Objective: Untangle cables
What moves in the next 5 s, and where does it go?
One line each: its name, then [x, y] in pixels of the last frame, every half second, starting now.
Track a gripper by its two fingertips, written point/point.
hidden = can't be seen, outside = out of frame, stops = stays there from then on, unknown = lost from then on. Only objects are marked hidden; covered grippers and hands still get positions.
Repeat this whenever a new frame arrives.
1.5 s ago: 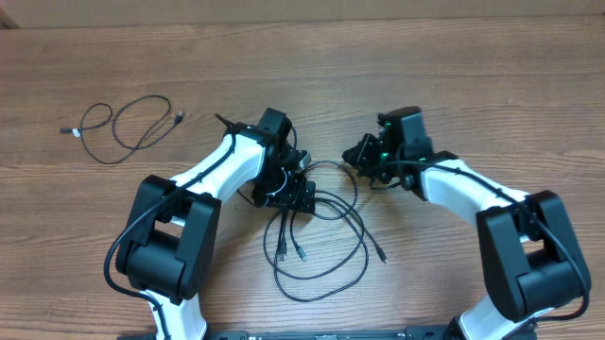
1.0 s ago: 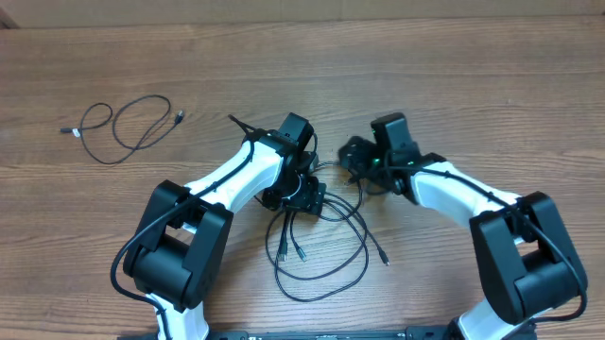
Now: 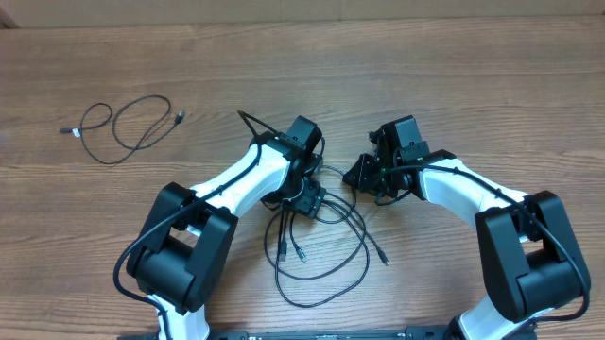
black cable with silver plugs: [318, 219] [318, 219] [318, 219] [311, 216] [301, 210] [291, 204] [286, 203] [286, 204] [286, 204] [284, 202] [280, 199]
black cable with black plugs: [324, 246] [324, 246] [324, 246] [320, 238] [313, 225] [305, 212] stops
robot's left gripper: [284, 203]/[313, 213] [281, 203]/[312, 213] [274, 203]/[301, 216] [271, 200]/[300, 209] [281, 176]/[309, 184] [275, 134]/[312, 146] [259, 161]/[303, 170] [264, 173]/[308, 179] [263, 201]/[305, 205] [291, 197]/[291, 197] [302, 217]/[318, 223]
robot's right gripper: [346, 180]/[353, 183] [351, 195]/[357, 197] [345, 167]/[369, 168] [338, 179]/[352, 175] [344, 210]/[344, 210] [343, 226]/[345, 226] [355, 178]/[394, 185] [365, 173]/[404, 182] stops

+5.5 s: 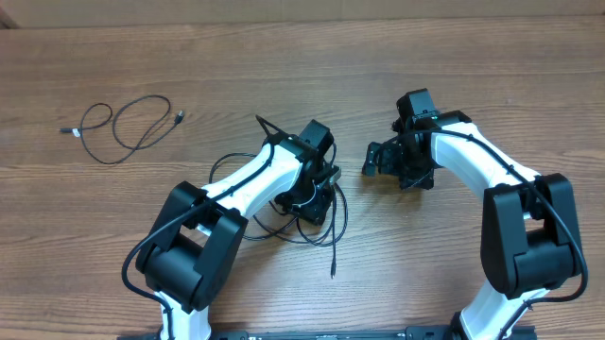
black cable with black plugs: [304, 212] [303, 210] [302, 210] [302, 210] [302, 210] [302, 210] [302, 210] [290, 204] stops
robot's left gripper: [308, 217]/[322, 223] [310, 212]/[323, 217] [305, 207]/[320, 211] [302, 199]/[317, 204] [297, 205]/[312, 210] [300, 206]/[309, 209] [300, 207]/[307, 210] [282, 200]/[285, 200] [282, 205]/[288, 205] [287, 206]/[287, 206] [305, 178]/[305, 178]

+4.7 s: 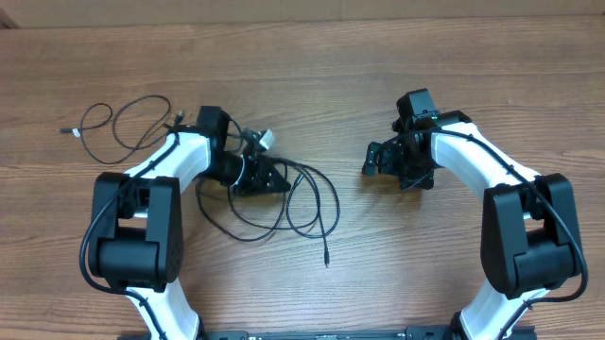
black cable with silver plugs: [268, 199] [273, 199] [278, 199] [280, 200] [281, 200] [282, 201] [286, 203] [288, 204] [288, 204] [291, 194] [304, 170]
black cable with black plugs: [285, 200] [286, 204] [288, 207] [288, 209] [288, 209] [288, 210] [290, 211] [290, 212] [290, 211] [291, 208] [298, 201]
robot's left gripper: [290, 189]/[290, 189] [317, 175]/[317, 175] [323, 180]/[323, 180] [323, 183]/[327, 183] [322, 184]/[329, 184] [323, 186]/[330, 186] [337, 193]/[341, 194] [337, 193]/[340, 194] [335, 194]/[335, 194] [335, 183]/[336, 183] [347, 118]/[347, 118]

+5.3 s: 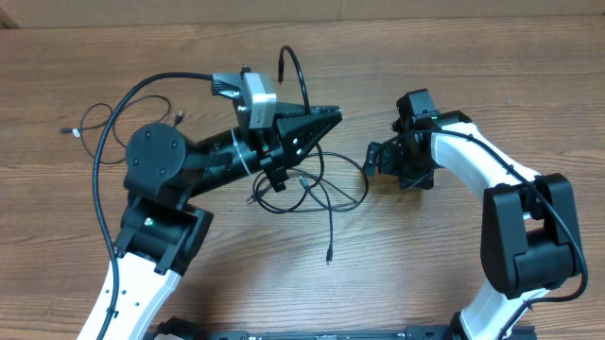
black cable with silver plugs: [312, 158] [311, 165] [304, 157] [289, 154] [279, 159] [275, 167] [274, 170] [268, 182] [267, 189] [271, 189] [274, 188]
black cable with black plugs: [307, 199] [307, 203] [312, 203] [309, 204] [303, 208] [298, 214] [298, 216] [296, 220] stops
robot's left gripper: [339, 112]/[339, 113] [335, 120]/[335, 120] [313, 112]/[314, 113] [286, 85]/[286, 86] [258, 64]/[258, 64] [261, 75]/[261, 75] [246, 71]/[246, 71] [211, 85]/[212, 85] [197, 104]/[198, 104] [198, 114]/[199, 113] [209, 110]/[210, 110]
robot's right gripper: [366, 173]/[405, 182] [366, 173]/[405, 182] [338, 177]/[369, 196] [326, 210]/[364, 219] [351, 224]/[367, 229] [341, 230]/[350, 235] [347, 233]/[347, 233] [381, 234]/[381, 234] [413, 223]/[413, 223] [377, 217]/[402, 232] [334, 239]/[355, 251]

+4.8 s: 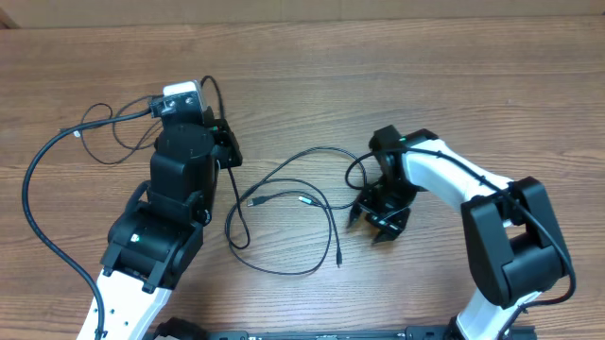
black cable with silver plugs: [274, 188] [274, 188] [275, 188] [276, 189] [279, 181] [298, 178] [323, 178] stops
black cable with black plugs: [294, 222] [294, 222] [294, 222] [294, 224] [299, 218] [315, 210] [335, 201] stops
robot's left gripper: [208, 112]/[210, 111] [210, 112]/[211, 112] [214, 115]/[214, 115] [216, 116]/[216, 116] [216, 109]/[216, 109] [197, 90]/[201, 89] [177, 120]/[183, 120] [240, 182]/[254, 180] [272, 210]/[279, 209] [274, 215]/[285, 213] [270, 209]/[289, 205]
robot's right gripper: [350, 230]/[371, 243] [319, 247]/[338, 258] [301, 271]/[319, 282] [311, 274]/[311, 274] [323, 263]/[323, 263] [345, 239]/[345, 239] [383, 220]/[383, 220] [383, 218]/[383, 218] [382, 214]/[384, 216] stops

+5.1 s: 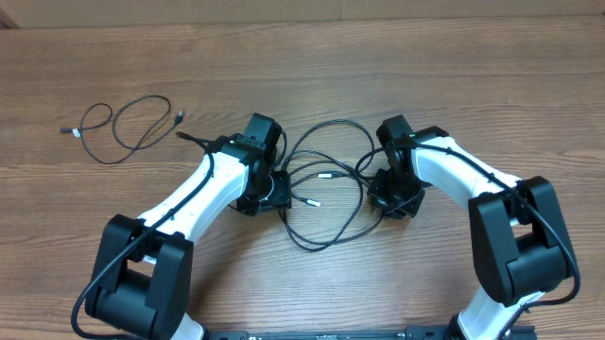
robot's left gripper: [268, 208]/[290, 205] [265, 207]/[291, 203] [266, 209]/[289, 206] [282, 215]/[297, 213] [278, 223]/[293, 220] [284, 223]/[297, 220] [285, 224]/[299, 219] [277, 224]/[316, 212] [286, 226]/[304, 220] [289, 231]/[311, 222] [299, 219]/[314, 215]
robot's right gripper: [377, 211]/[387, 216] [364, 198]/[403, 217] stops

